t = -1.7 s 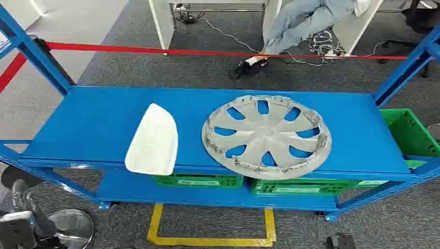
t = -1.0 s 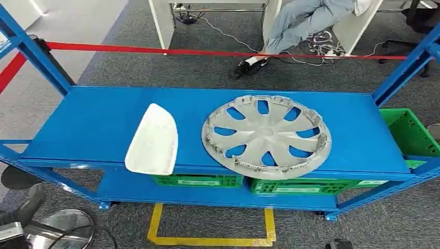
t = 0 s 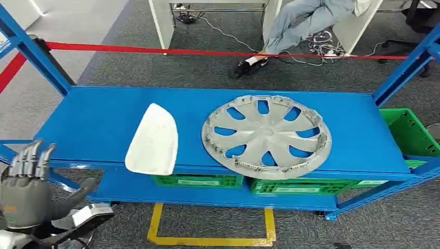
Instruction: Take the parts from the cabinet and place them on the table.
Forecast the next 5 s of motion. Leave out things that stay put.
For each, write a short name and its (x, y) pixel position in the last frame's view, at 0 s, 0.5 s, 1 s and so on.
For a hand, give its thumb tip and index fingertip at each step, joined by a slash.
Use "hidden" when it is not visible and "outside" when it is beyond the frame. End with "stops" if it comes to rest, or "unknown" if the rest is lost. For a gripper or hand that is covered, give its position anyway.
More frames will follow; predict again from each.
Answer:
left robot hand: (93, 181)/(54, 145) (108, 183)/(68, 147) (122, 186)/(82, 150) (134, 190)/(101, 152) (146, 200)/(130, 159) (149, 203)/(139, 160) (146, 194)/(137, 153) (143, 189)/(135, 149) (141, 186)/(133, 148) (151, 187)/(145, 148) (158, 190)/(156, 151)

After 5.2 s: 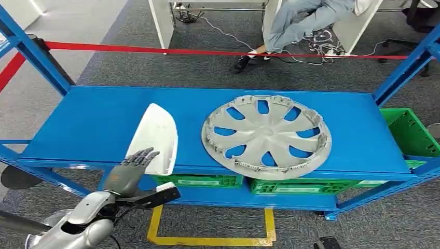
white curved plastic cover: (153, 142) (152, 142) (148, 142) (129, 140) (105, 118) (78, 94) (68, 92) (57, 90) (46, 92) (42, 95) (31, 104)
left robot hand: (161, 192)/(159, 152) (159, 188)/(160, 157) (150, 174)/(155, 165) (143, 161)/(141, 153) (124, 144)/(118, 136) (107, 135)/(106, 128) (100, 133)/(97, 126) (93, 131)/(89, 124) (86, 130)/(80, 122) (82, 132)/(75, 123) (68, 136)/(57, 128)

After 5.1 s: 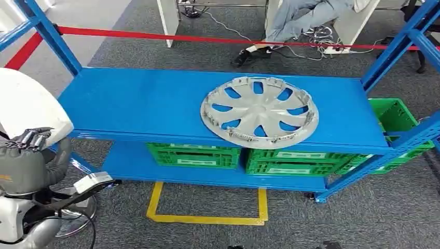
white curved plastic cover: (29, 107) (19, 116) (4, 133) (1, 142) hidden hidden hidden hidden hidden hidden hidden
left robot hand: (65, 137)/(53, 129) (54, 143)/(43, 136) (26, 153)/(15, 145) (6, 162)/(0, 154) (1, 169)/(0, 160) outside outside outside outside outside outside

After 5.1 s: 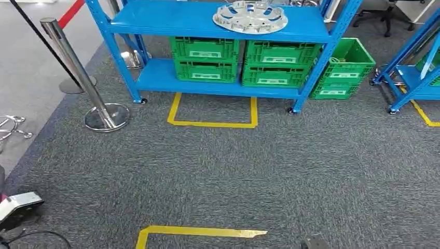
bystander's hand: outside outside outside outside outside (67, 61)/(63, 65) (110, 56)/(105, 60) (166, 54)/(162, 58) (224, 54)/(220, 57) (281, 55)/(277, 58) (335, 63)/(331, 67)

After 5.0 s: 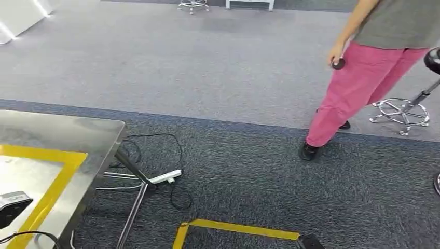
white curved plastic cover: hidden hidden hidden hidden hidden hidden hidden hidden (1, 140) (22, 131) (69, 130)
left robot hand: outside outside outside outside outside outside outside outside (6, 156)/(0, 146) (38, 152)/(28, 142) (89, 152)/(80, 141)

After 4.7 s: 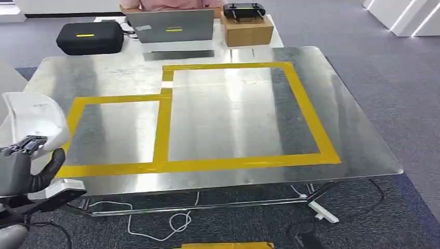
white curved plastic cover: (36, 125) (91, 134) (116, 140) (119, 144) (117, 145) (117, 146) (117, 146) (117, 146) (122, 145) (116, 142) (125, 129)
left robot hand: (59, 150)/(47, 139) (108, 154)/(102, 143) (134, 160)/(133, 150) (139, 168)/(140, 158) (142, 174)/(138, 150) (142, 173)/(132, 141) (142, 168)/(128, 136) (143, 162)/(124, 130) (139, 159)/(119, 127) (140, 162)/(121, 131) (132, 165)/(113, 137)

